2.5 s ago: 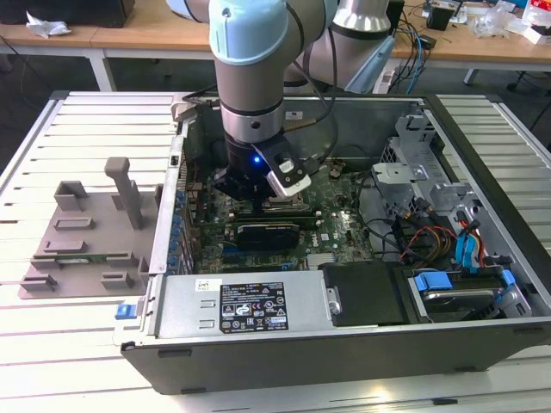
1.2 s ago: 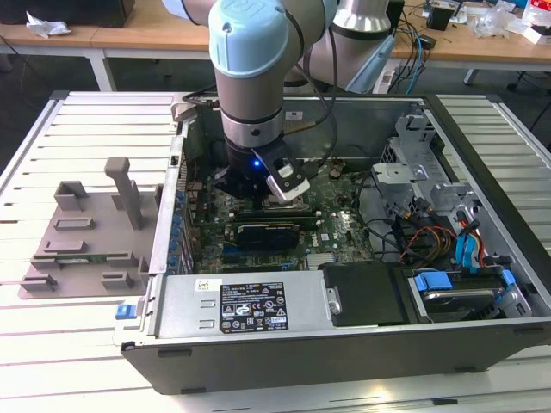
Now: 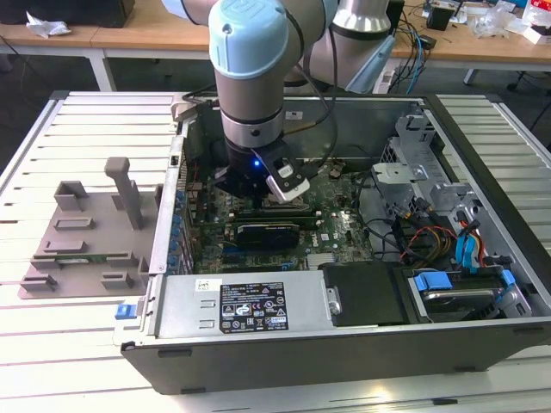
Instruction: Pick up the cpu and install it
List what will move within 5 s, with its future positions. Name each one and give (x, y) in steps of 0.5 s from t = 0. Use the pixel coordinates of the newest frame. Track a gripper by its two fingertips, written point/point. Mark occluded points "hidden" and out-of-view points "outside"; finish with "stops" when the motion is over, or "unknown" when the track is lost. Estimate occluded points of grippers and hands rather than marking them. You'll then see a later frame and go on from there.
gripper: (259, 205)/(258, 205) (259, 197)/(259, 197) (260, 189)/(260, 189) (261, 184)/(261, 184) (264, 183)/(263, 183) (276, 183)/(275, 183) (282, 184)/(281, 184) (281, 191)/(280, 191) (279, 196)/(279, 196) (277, 200)/(276, 200) (275, 202)/(275, 202)

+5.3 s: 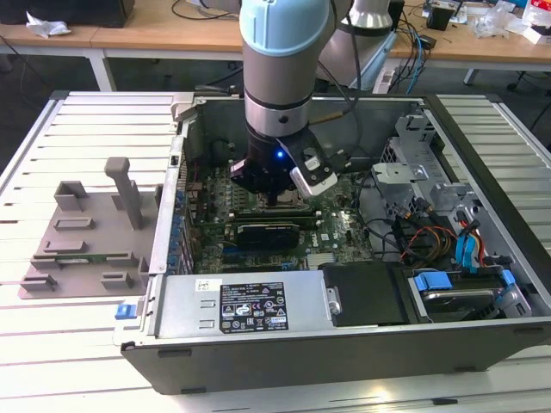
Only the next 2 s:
gripper: (272, 203)/(272, 203) (269, 205)/(269, 205) (269, 206)/(269, 206) (267, 207)/(267, 207) (262, 207)/(261, 207)

